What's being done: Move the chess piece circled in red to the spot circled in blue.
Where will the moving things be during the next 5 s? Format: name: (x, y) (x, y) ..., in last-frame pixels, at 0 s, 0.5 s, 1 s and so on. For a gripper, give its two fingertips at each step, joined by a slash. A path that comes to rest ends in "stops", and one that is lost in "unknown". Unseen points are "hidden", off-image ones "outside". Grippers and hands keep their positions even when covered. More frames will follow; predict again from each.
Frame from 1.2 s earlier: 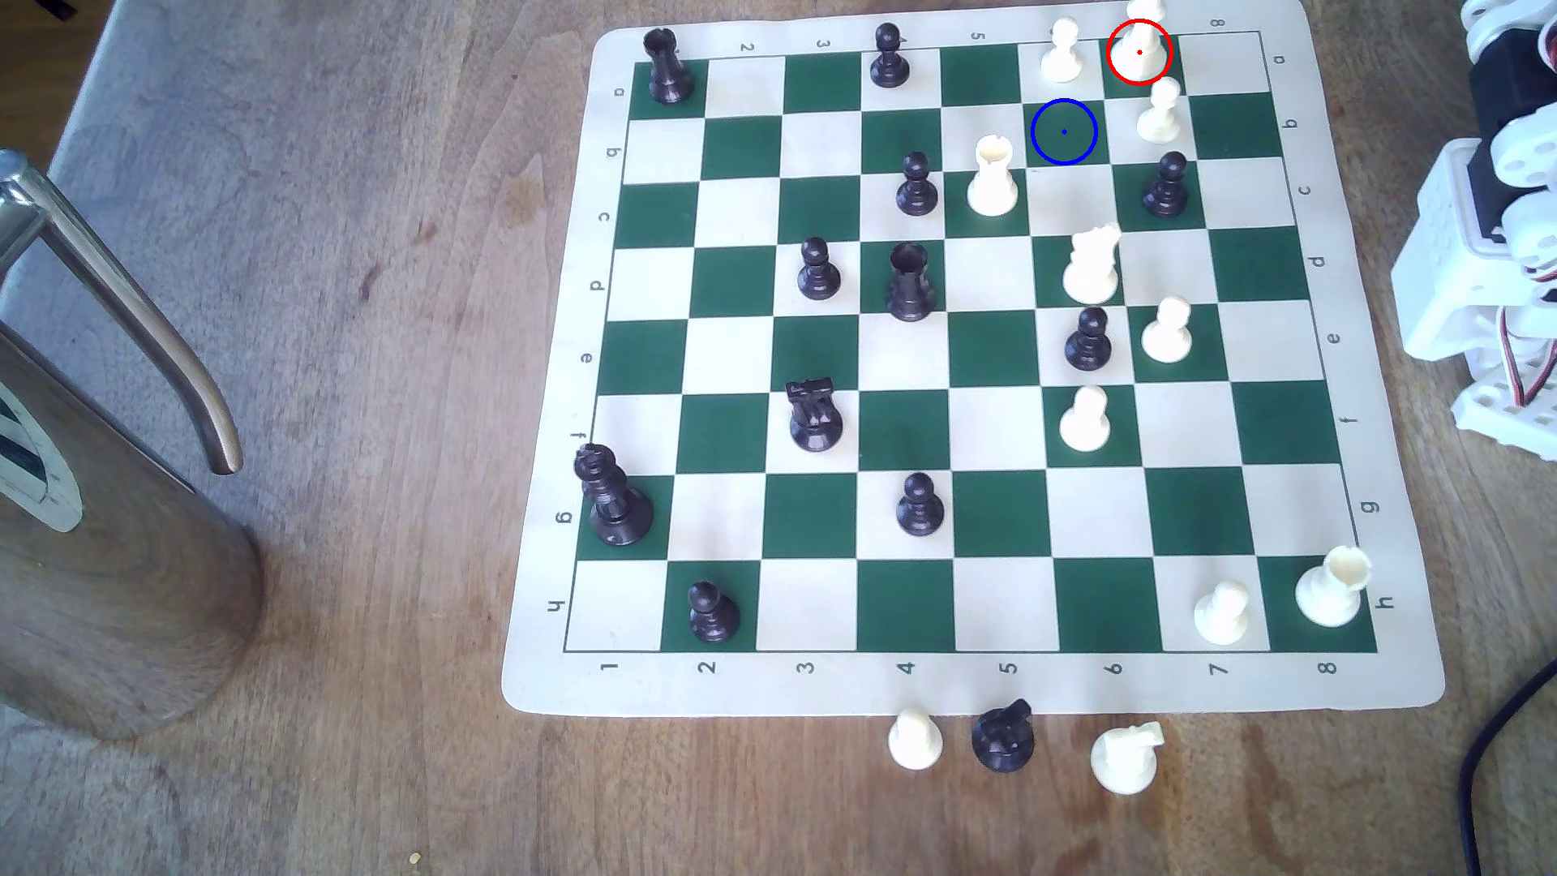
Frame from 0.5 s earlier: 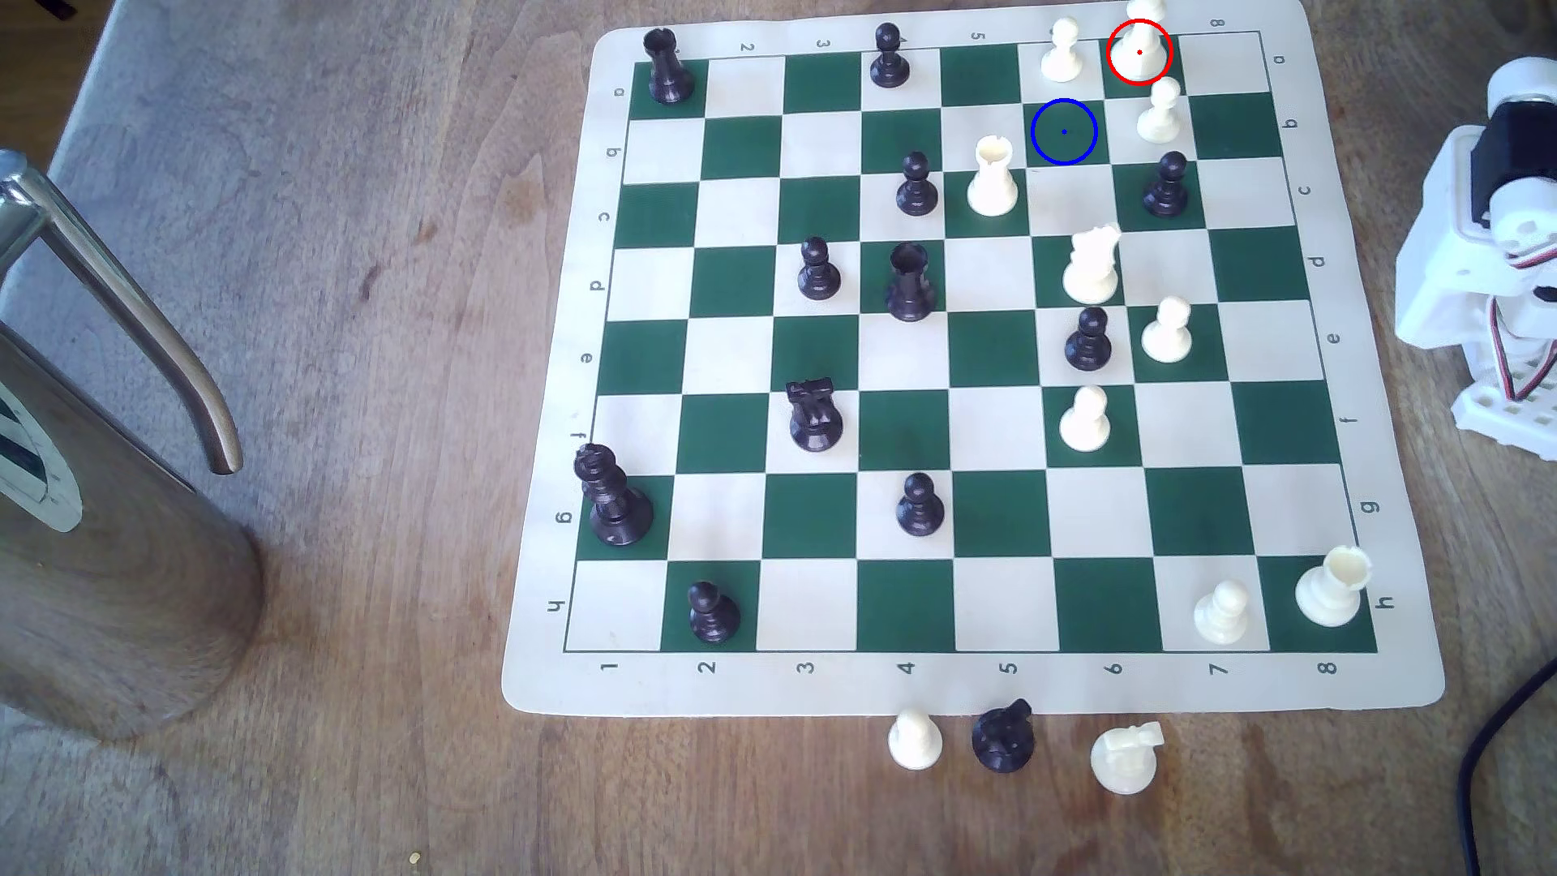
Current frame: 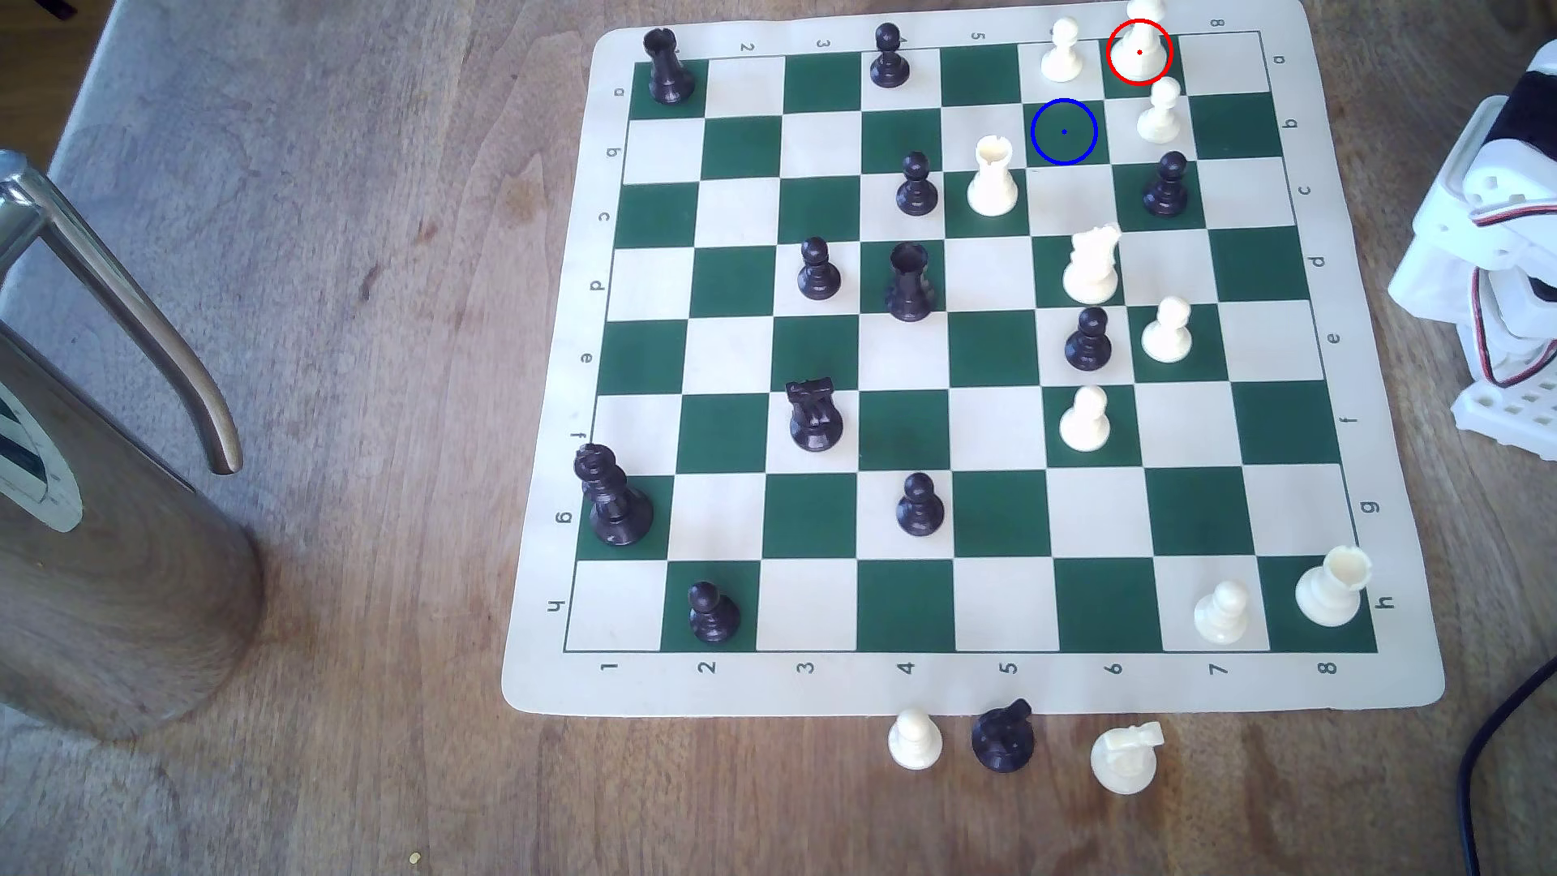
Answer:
white chess king: (1141, 37) (1141, 37) (1141, 37) (1141, 37) (1141, 37) (1141, 37) (1141, 37) (1141, 37) (1145, 38) (1124, 8) (1082, 41)
gripper: outside outside outside outside outside outside/(1115, 6) (1149, 1)/(1116, 25) outside/(1130, 13) (1149, 2)/(1138, 10) outside outside/(1079, 11)

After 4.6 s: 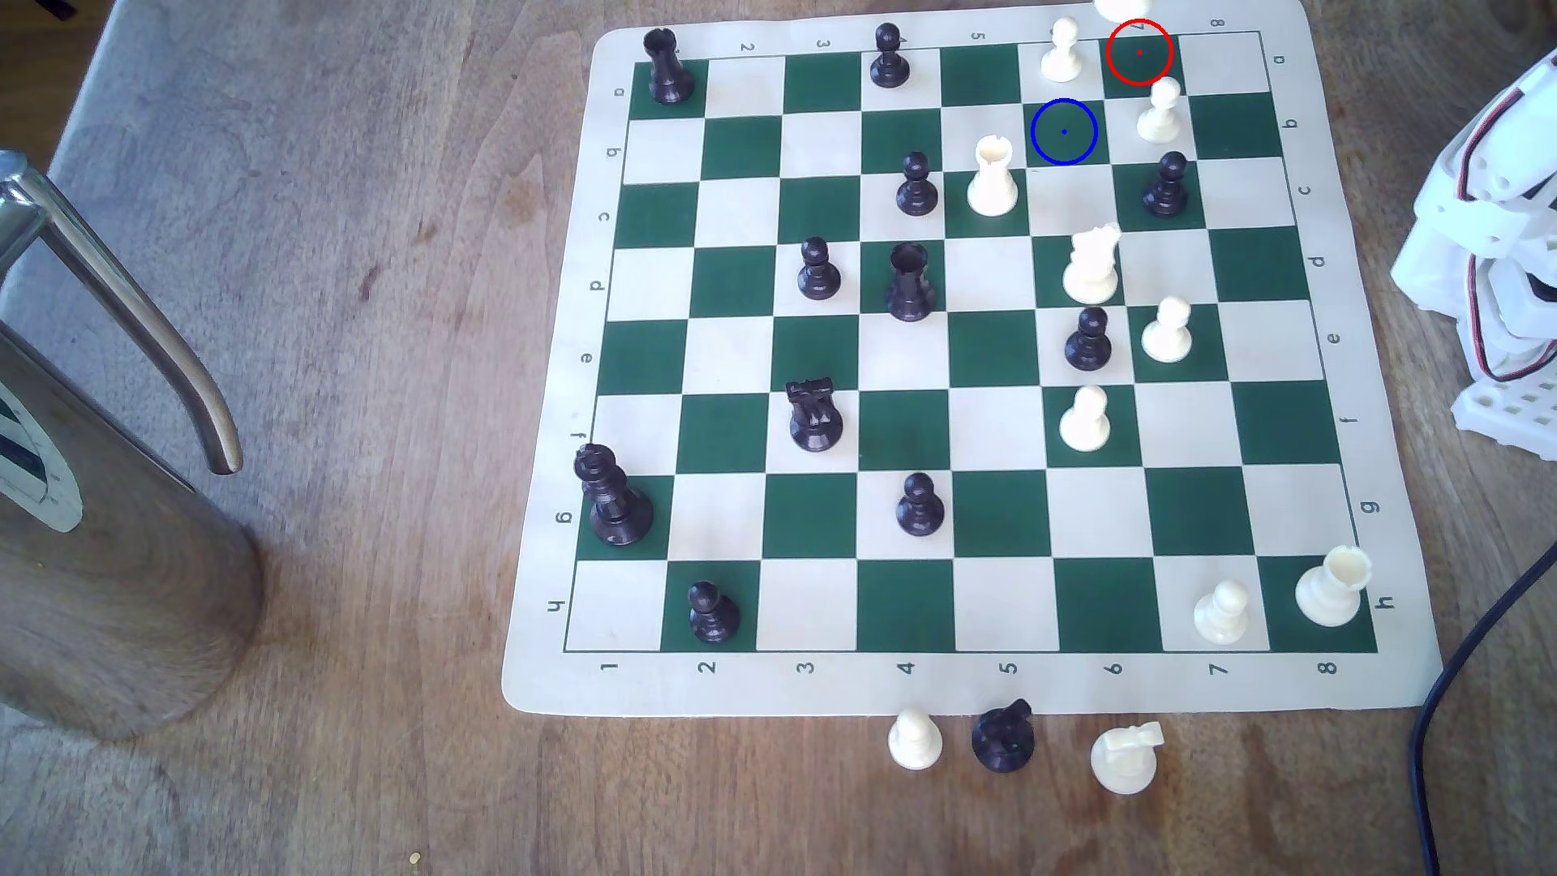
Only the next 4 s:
white chess king: (1119, 0) (1073, 51) (1066, 100) stops
gripper: outside (1086, 11)/(1076, 23) (1074, 64)/(1065, 75) (1071, 60)/(1061, 71) (1073, 67)/(1064, 77) (1072, 68)/(1062, 79) (1078, 76)/(1052, 106) (1121, 53)/(1087, 94) (1215, 48)/(1181, 103)

